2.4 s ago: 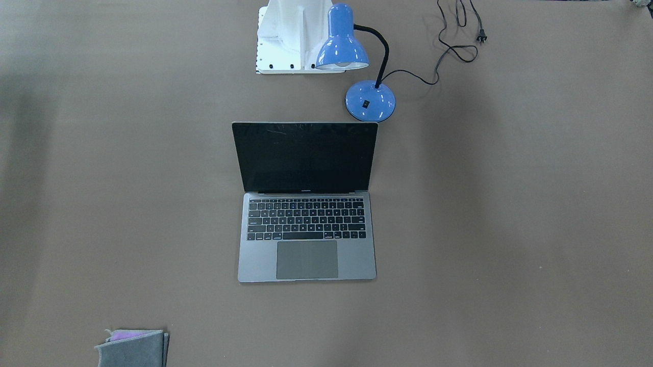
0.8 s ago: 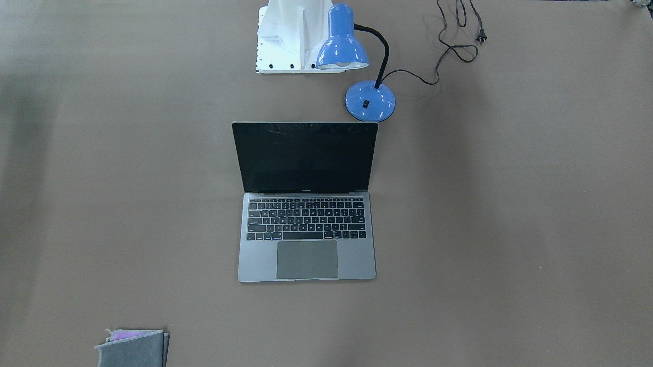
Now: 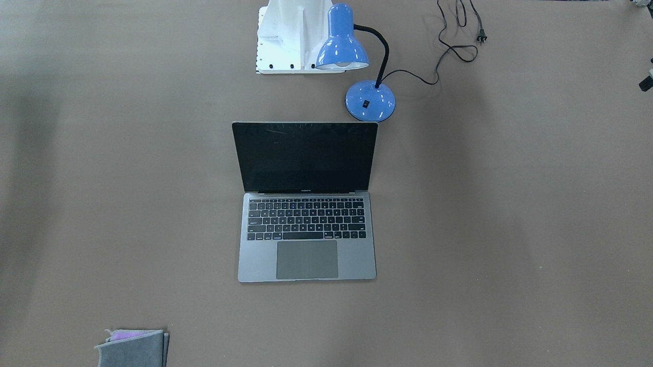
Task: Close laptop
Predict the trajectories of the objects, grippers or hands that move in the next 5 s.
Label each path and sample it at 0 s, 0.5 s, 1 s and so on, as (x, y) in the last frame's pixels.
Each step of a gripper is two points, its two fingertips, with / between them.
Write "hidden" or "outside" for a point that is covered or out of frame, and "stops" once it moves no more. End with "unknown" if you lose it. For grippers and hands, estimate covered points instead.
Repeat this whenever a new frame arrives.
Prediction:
gray laptop: (306, 201) (306, 201) (306, 201) (306, 201) (306, 201) (306, 201) (306, 201) (306, 202) (306, 211) (306, 222) (307, 228)
robot's left gripper: outside/(639, 92) (584, 98)/(555, 90) (488, 92)/(477, 89) (417, 90)/(417, 90) (385, 101)/(385, 101) (373, 112)/(373, 112) (367, 119)/(367, 119) (363, 125)/(363, 125) (364, 137)/(364, 137) (366, 164)/(366, 164) (358, 204)/(358, 204)
robot's right gripper: outside (38, 115)/(8, 124) (128, 101)/(124, 102) (200, 87)/(200, 87) (237, 94)/(237, 94) (251, 106)/(251, 106) (254, 117)/(254, 117) (251, 124)/(251, 124) (252, 137)/(252, 137) (244, 174)/(244, 174) (253, 212)/(253, 212)

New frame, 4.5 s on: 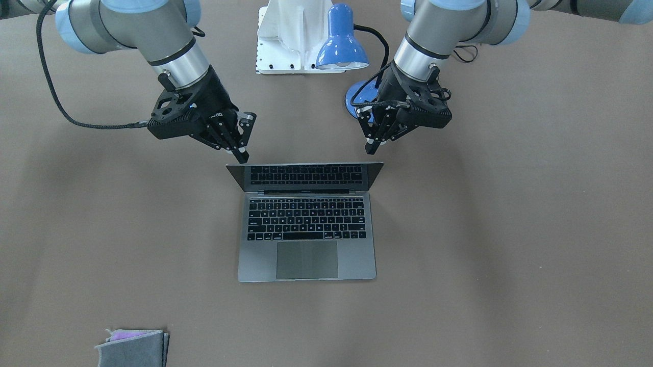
gray laptop: (306, 221) (307, 227) (307, 233) stops
robot's left gripper: (366, 162)/(366, 162) (358, 201)/(358, 201) (356, 236)/(356, 236) (359, 253)/(359, 253) (360, 260)/(360, 260) (359, 256)/(359, 256) (460, 201)/(456, 200) (647, 138)/(608, 132) outside outside outside
robot's right gripper: (244, 171)/(244, 171) (252, 209)/(252, 209) (258, 237)/(258, 237) (256, 251)/(256, 251) (257, 251)/(257, 251) (237, 250)/(237, 250) (85, 201)/(85, 201) outside outside outside outside

